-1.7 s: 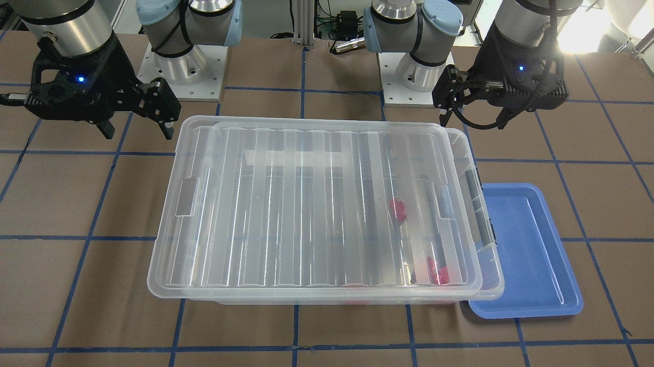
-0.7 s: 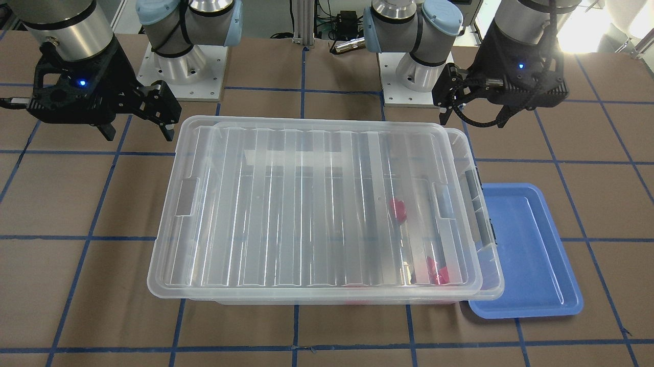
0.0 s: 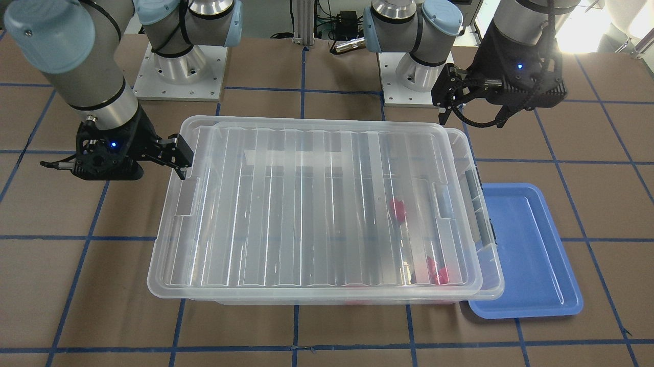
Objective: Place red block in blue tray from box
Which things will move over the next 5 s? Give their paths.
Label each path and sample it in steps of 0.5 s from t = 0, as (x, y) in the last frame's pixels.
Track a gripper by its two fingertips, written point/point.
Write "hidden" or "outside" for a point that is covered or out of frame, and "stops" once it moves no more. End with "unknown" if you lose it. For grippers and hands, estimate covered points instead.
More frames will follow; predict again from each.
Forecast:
clear plastic box lid: (315, 205) (305, 205) (295, 205) (277, 205) (248, 205) (233, 205) (224, 204) stops
robot's left gripper: (494, 125)/(443, 122) (494, 125)/(443, 122) (494, 125)/(443, 123) (494, 125)/(443, 122) (494, 126)/(442, 123) (491, 128)/(440, 127) (463, 160)/(419, 163) (439, 185)/(403, 193) (427, 192)/(395, 203) (420, 198)/(390, 210) (414, 202)/(386, 215)
robot's right gripper: (182, 173)/(134, 174) (188, 192)/(143, 193) (172, 195)/(126, 194) (140, 196)/(92, 195) (109, 197)/(62, 193) (86, 195)/(39, 192) (80, 194)/(32, 191) (60, 166)/(4, 163) (139, 140)/(82, 140) (163, 137)/(107, 137) (163, 137)/(107, 137)

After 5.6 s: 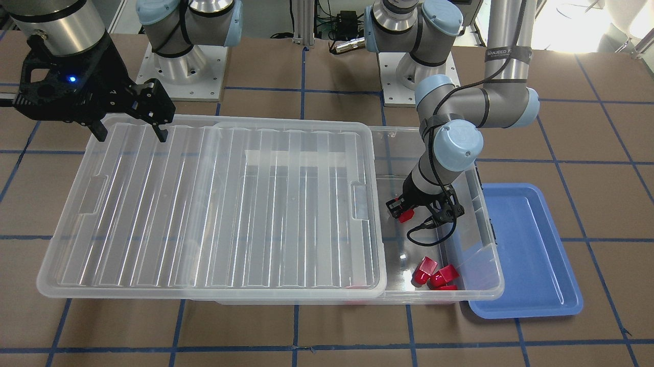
red block: (405, 214) (458, 211) (511, 208) (552, 210) (537, 232) (529, 236) (522, 240) stops
robot's left gripper: (406, 210)/(394, 215) (422, 199)/(409, 204) (489, 190)/(475, 193) (557, 214)/(544, 215) (537, 234)/(525, 234) (534, 233)/(518, 233) (564, 215)/(526, 214) (527, 180)/(479, 180) (492, 148)/(439, 146) (491, 137)/(438, 135) (491, 138)/(439, 135)

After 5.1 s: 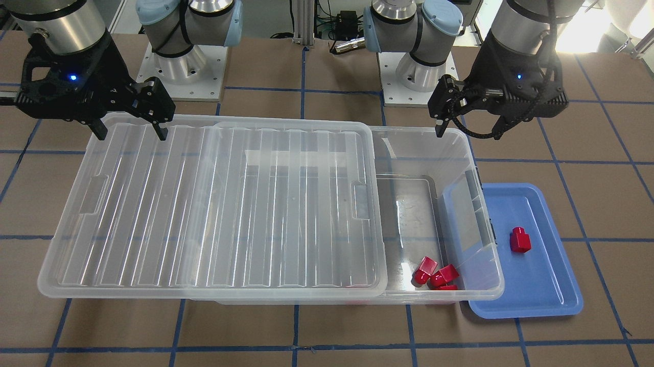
clear plastic box lid: (222, 204) (222, 204) (222, 204) (222, 204) (222, 204) (222, 204) (222, 204) (255, 204) (295, 205) (325, 205) (328, 205)
robot's right gripper: (162, 136)/(107, 135) (162, 137)/(106, 136) (153, 138)/(97, 136) (151, 139)/(95, 138) (66, 148)/(9, 149) (45, 171)/outside (68, 181)/(23, 185) (107, 188)/(63, 191) (149, 190)/(105, 191) (180, 188)/(136, 189) (178, 190)/(132, 192)

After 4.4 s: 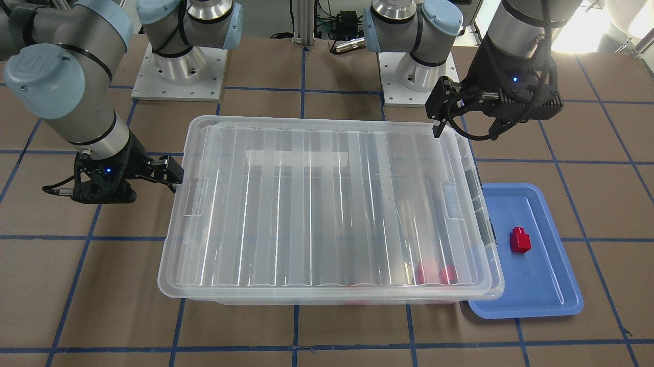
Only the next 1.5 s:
robot's right gripper: (174, 188)/(130, 189) (182, 189)/(138, 190) (161, 176)/(110, 177) (180, 140)/(126, 140)

